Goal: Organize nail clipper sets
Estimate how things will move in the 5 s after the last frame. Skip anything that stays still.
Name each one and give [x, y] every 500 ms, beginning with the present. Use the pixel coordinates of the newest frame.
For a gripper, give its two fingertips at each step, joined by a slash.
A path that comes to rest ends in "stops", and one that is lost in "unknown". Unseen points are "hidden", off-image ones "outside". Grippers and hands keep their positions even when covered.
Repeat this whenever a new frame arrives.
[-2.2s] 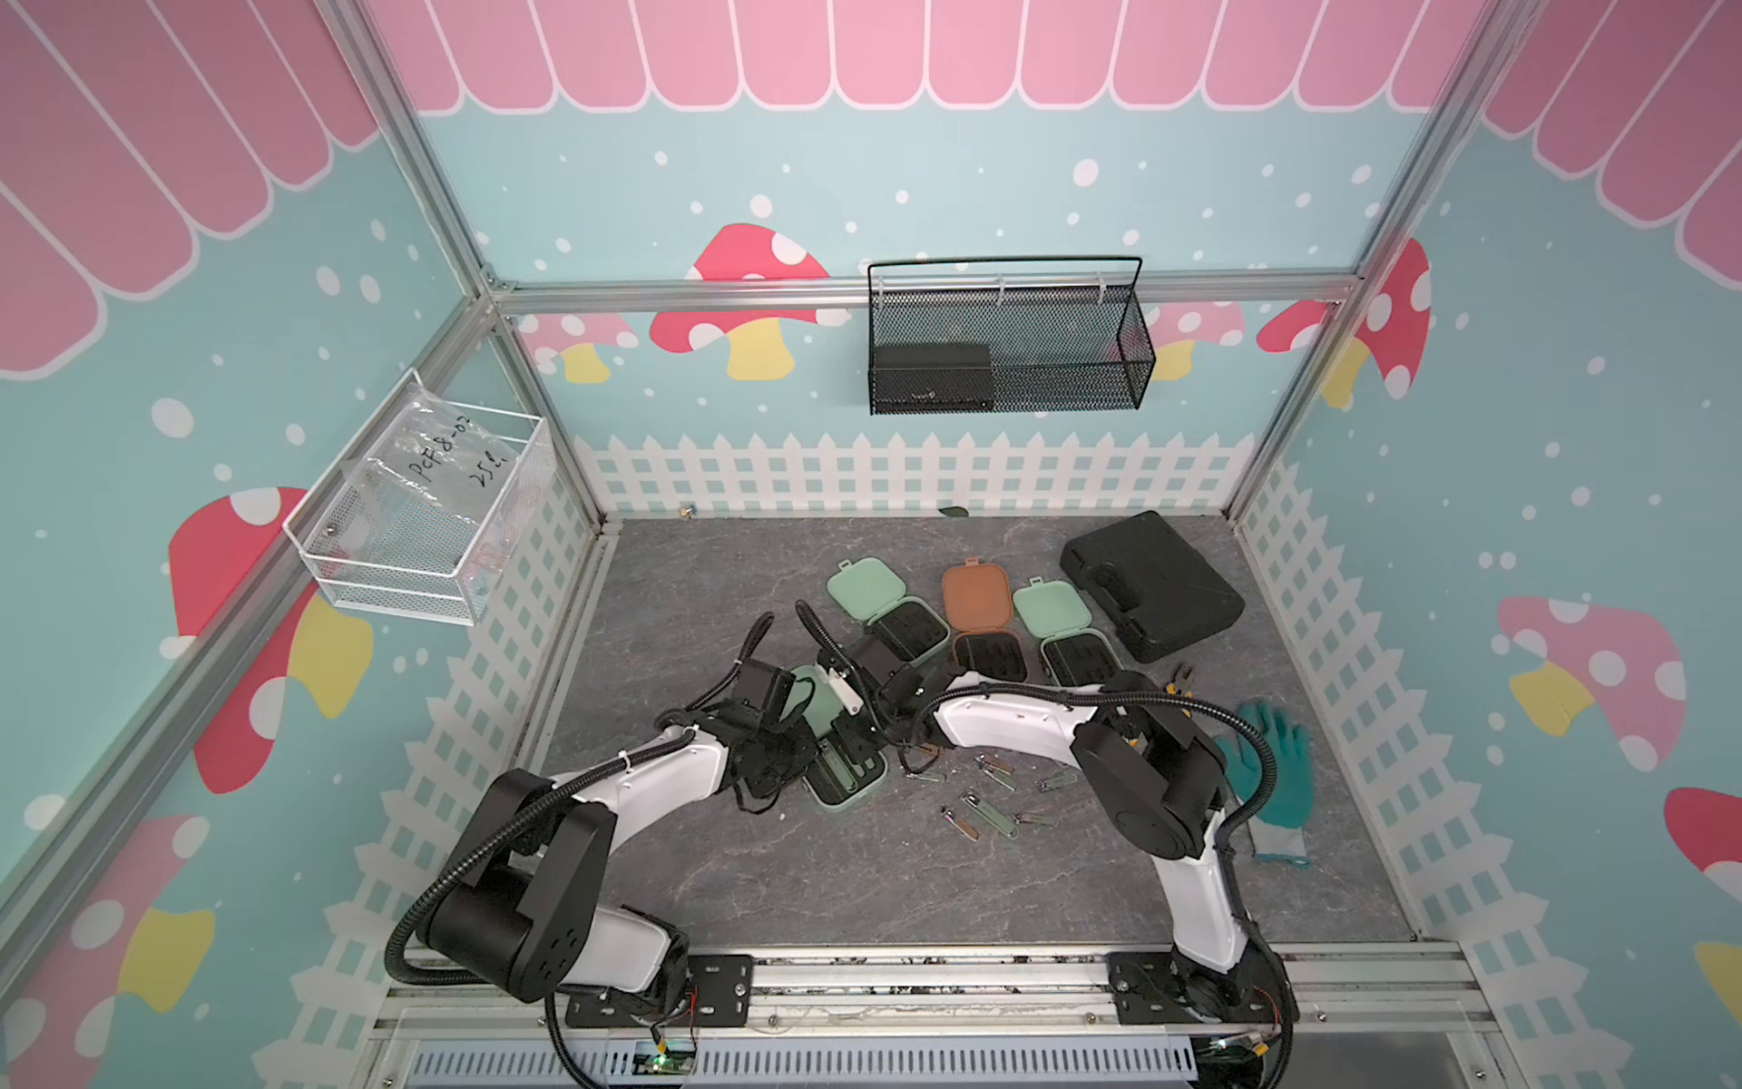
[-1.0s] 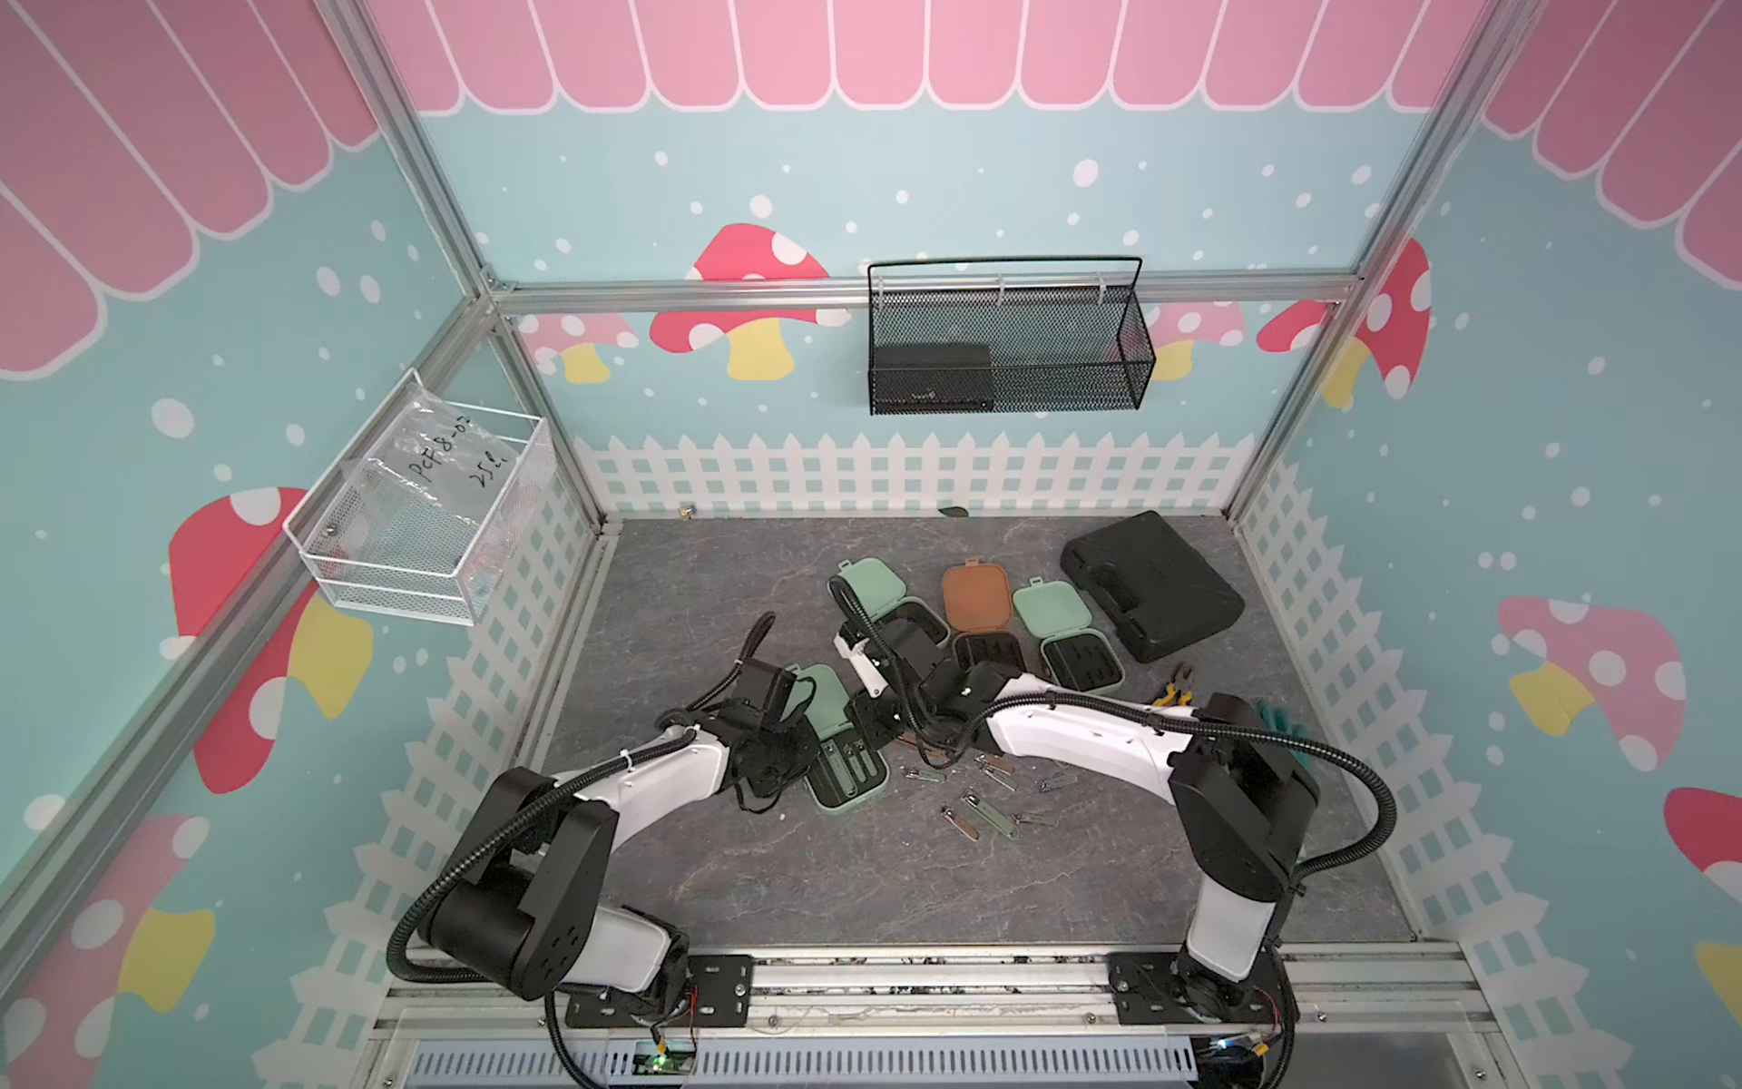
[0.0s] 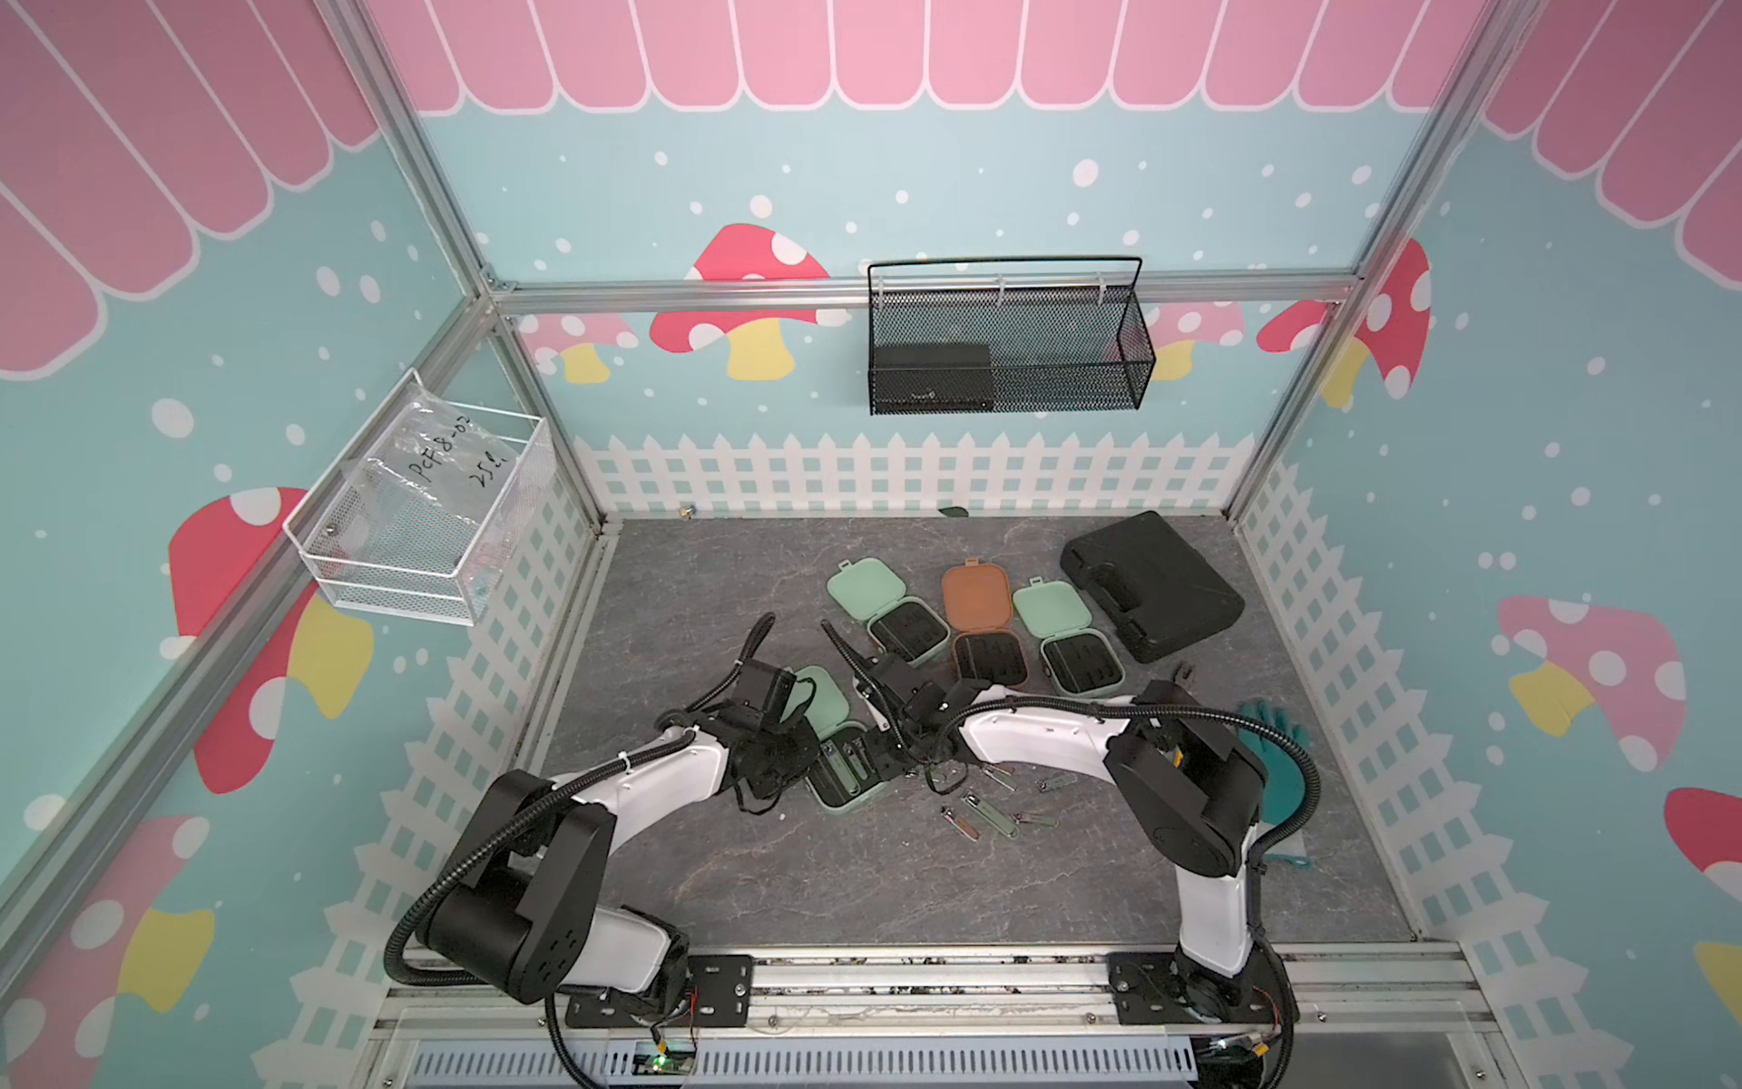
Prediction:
green manicure case: [830, 738] [817, 737] [789, 762] [781, 768] [784, 749] [795, 743] stops
green nail clipper: [866, 760] [851, 757] [830, 770] [822, 773] [822, 754] [808, 743] hidden hidden hidden hidden hidden
robot's left gripper: [813, 761]/[814, 761] [760, 737]/[793, 715] [706, 769]/[744, 734] [707, 772]/[741, 737] [737, 733]/[764, 708] [753, 719]/[776, 701] [790, 732]/[814, 718] [789, 755]/[816, 738] [754, 756]/[790, 737] stops
robot's right gripper: [878, 752]/[883, 750] [874, 743]/[875, 743] [848, 754]/[848, 754] [836, 757]/[837, 756] [838, 735]/[839, 734] [825, 728]/[829, 717] [844, 734]/[880, 698] [842, 753]/[870, 745] [838, 766]/[855, 764] [842, 753]/[857, 752] [844, 740]/[861, 737]

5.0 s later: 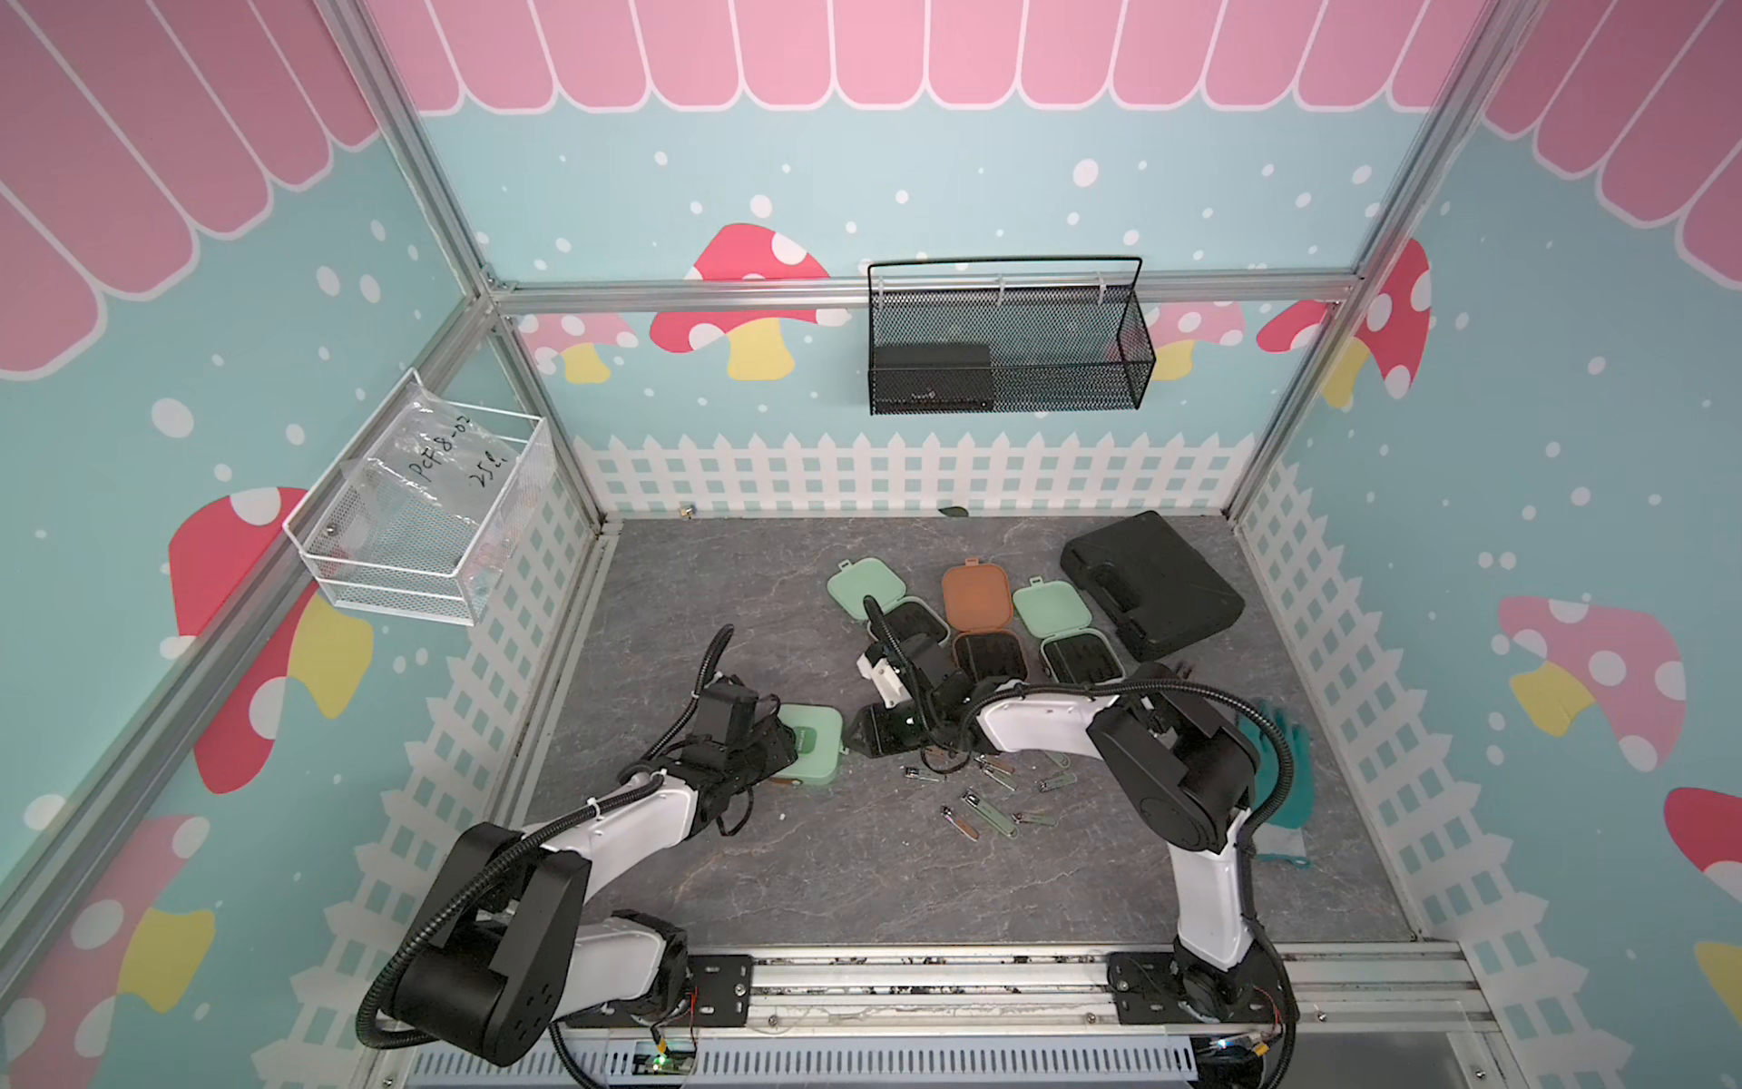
green manicure case: [806, 743] [806, 743] [806, 743] [804, 743] [803, 741] [803, 737] [800, 727] [794, 708] [788, 688] [780, 673] [778, 675]
robot's left gripper: [764, 752]/[793, 736] [759, 759]/[788, 741] [760, 760]/[788, 741] [763, 752]/[787, 736] [764, 746]/[786, 730] [764, 739]/[786, 723] [764, 731]/[785, 716] [765, 729]/[787, 713] [750, 697]/[770, 680] [736, 692]/[768, 667] [726, 677]/[763, 653]
robot's right gripper: [844, 740]/[861, 737] [836, 744]/[850, 741] [830, 747]/[843, 745] [831, 755]/[841, 754] [830, 754]/[838, 755] [829, 753]/[838, 755] [825, 748]/[836, 752] [820, 734]/[837, 739] [795, 682]/[814, 685] [779, 660]/[812, 653] [921, 613]/[958, 602]

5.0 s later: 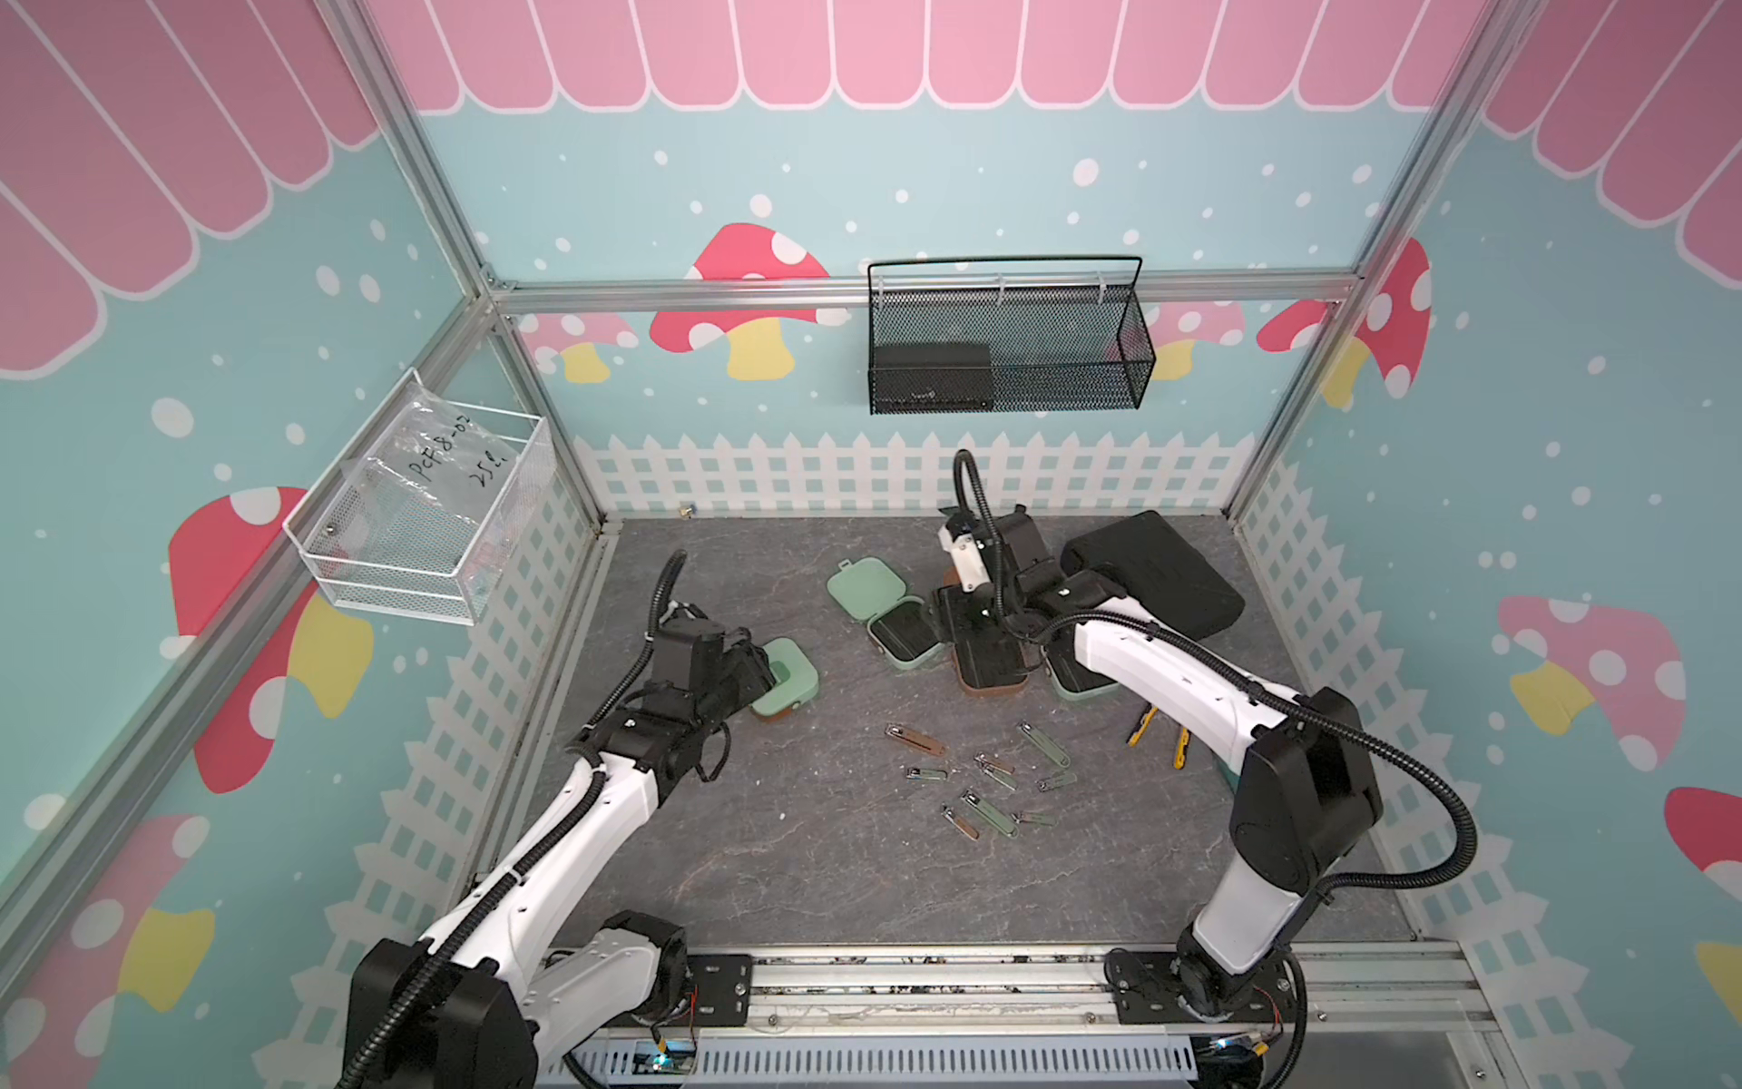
brown manicure case: [983, 626] [983, 626] [983, 626] [983, 627] [981, 626] [943, 623] [849, 721] [816, 750] stops
robot's left gripper: [726, 677]/[763, 653] [789, 719]/[825, 702] [791, 721]/[826, 705] [792, 720]/[827, 704] [792, 723]/[826, 707] [723, 716]/[758, 693] [700, 744]/[735, 719] [710, 755]/[744, 730] [721, 762]/[755, 737] [733, 764]/[767, 740] [736, 765]/[770, 742]
robot's right gripper: [922, 613]/[958, 602] [997, 636]/[1020, 631] [1006, 644]/[1022, 641] [1011, 655]/[1024, 653] [1017, 658]/[1021, 658] [979, 641]/[982, 640] [892, 727]/[895, 724] [857, 755]/[860, 753] [842, 748]/[860, 730] [882, 733]/[902, 701] [902, 743]/[918, 713]

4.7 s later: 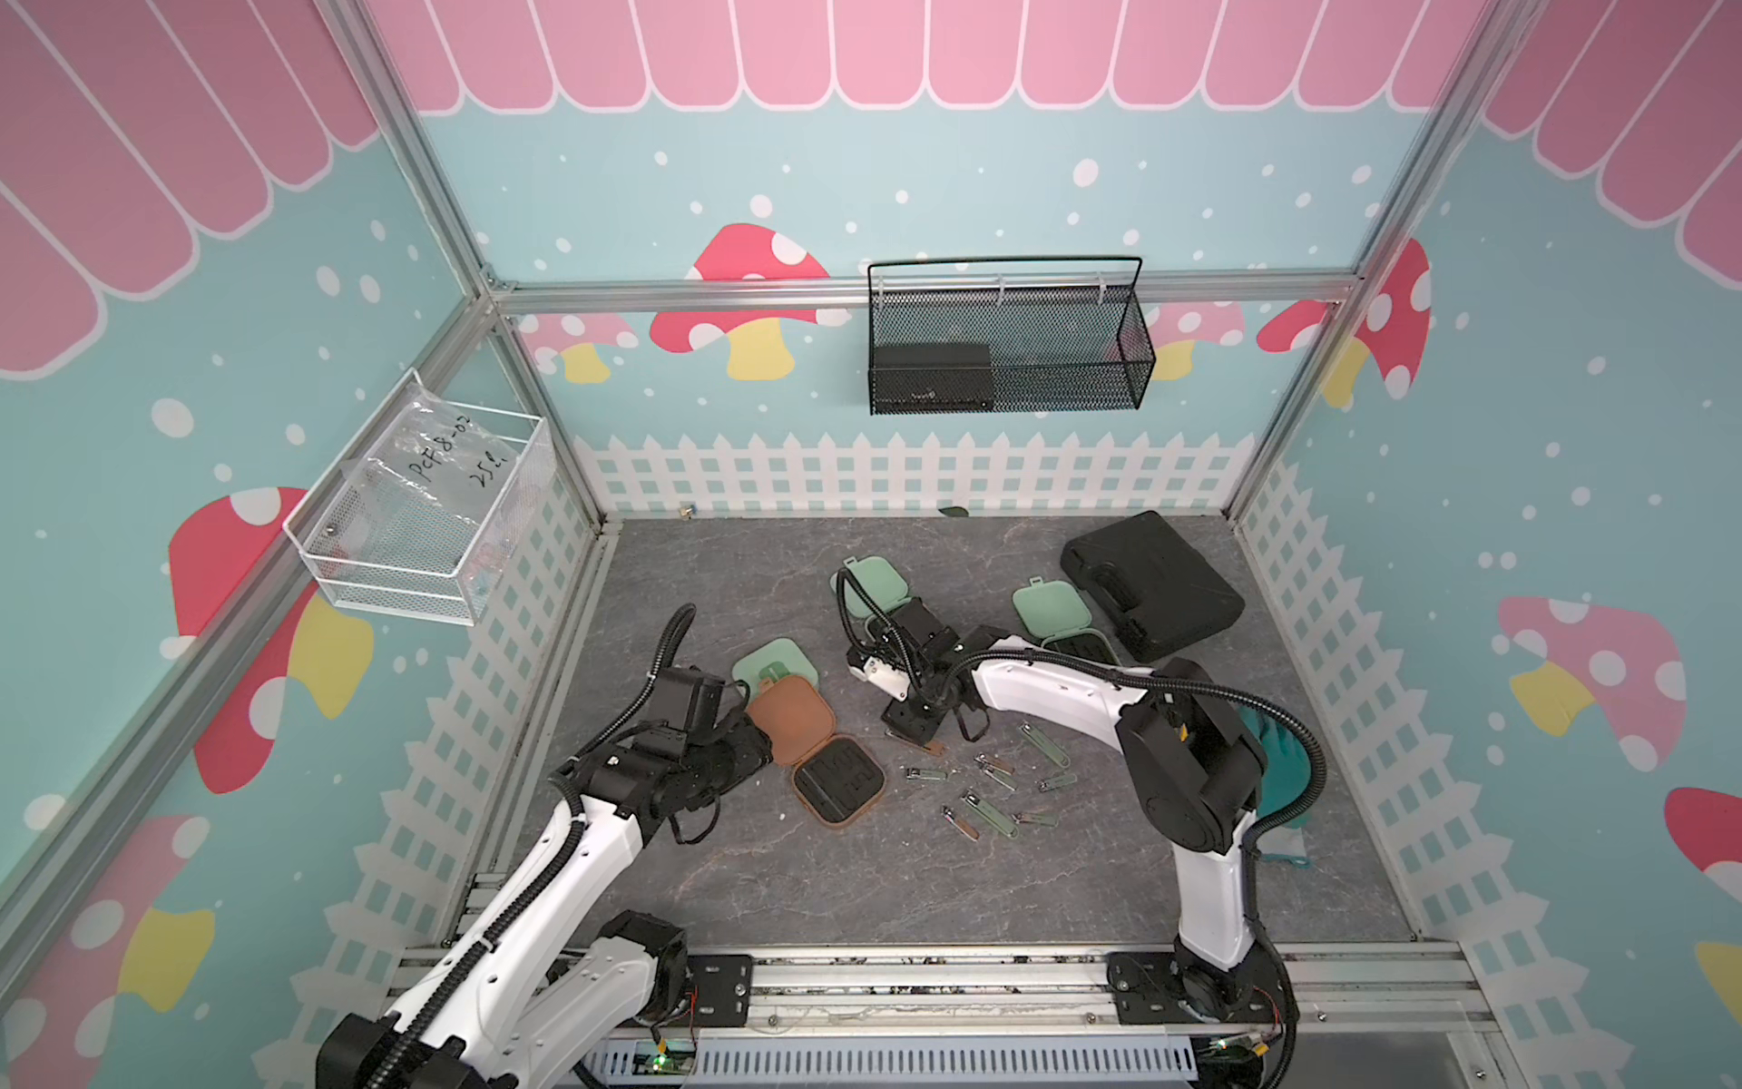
brown nail clipper: [917, 741] [917, 741] [915, 738] [906, 727] [868, 755] [840, 779] [838, 779] stops
robot's right gripper: [895, 729]/[913, 699] [904, 744]/[919, 716] [908, 741]/[912, 733] [899, 722]/[906, 715] [834, 771]/[842, 765] stops

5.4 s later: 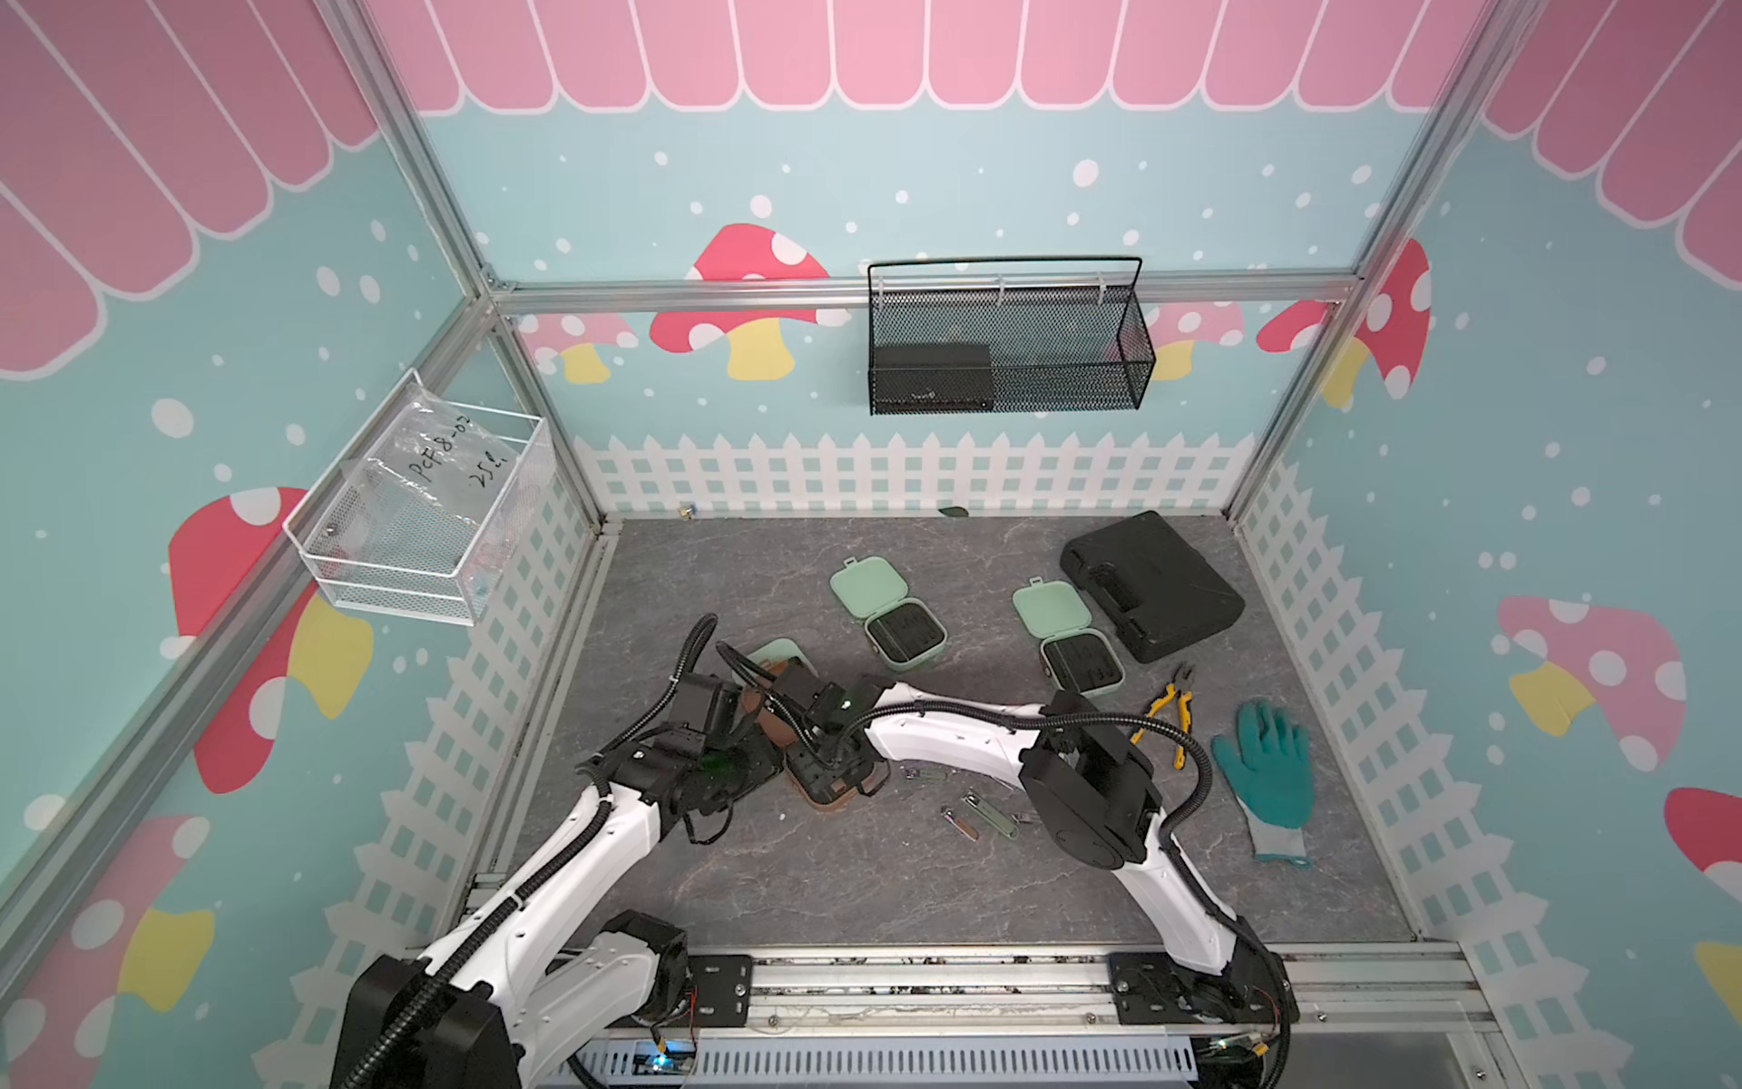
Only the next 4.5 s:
robot's left gripper: [750, 774]/[780, 754] [750, 776]/[780, 755] [756, 771]/[773, 760] [772, 766]/[773, 766] [780, 769]/[780, 769] stops
robot's right gripper: [813, 769]/[828, 757] [810, 778]/[830, 763] [794, 762]/[812, 749] [791, 748]/[801, 741] [796, 751]/[803, 746] [799, 763]/[806, 758] [802, 762]/[808, 758] [799, 730]/[806, 726] [806, 744]/[810, 741] [809, 748]/[813, 745]

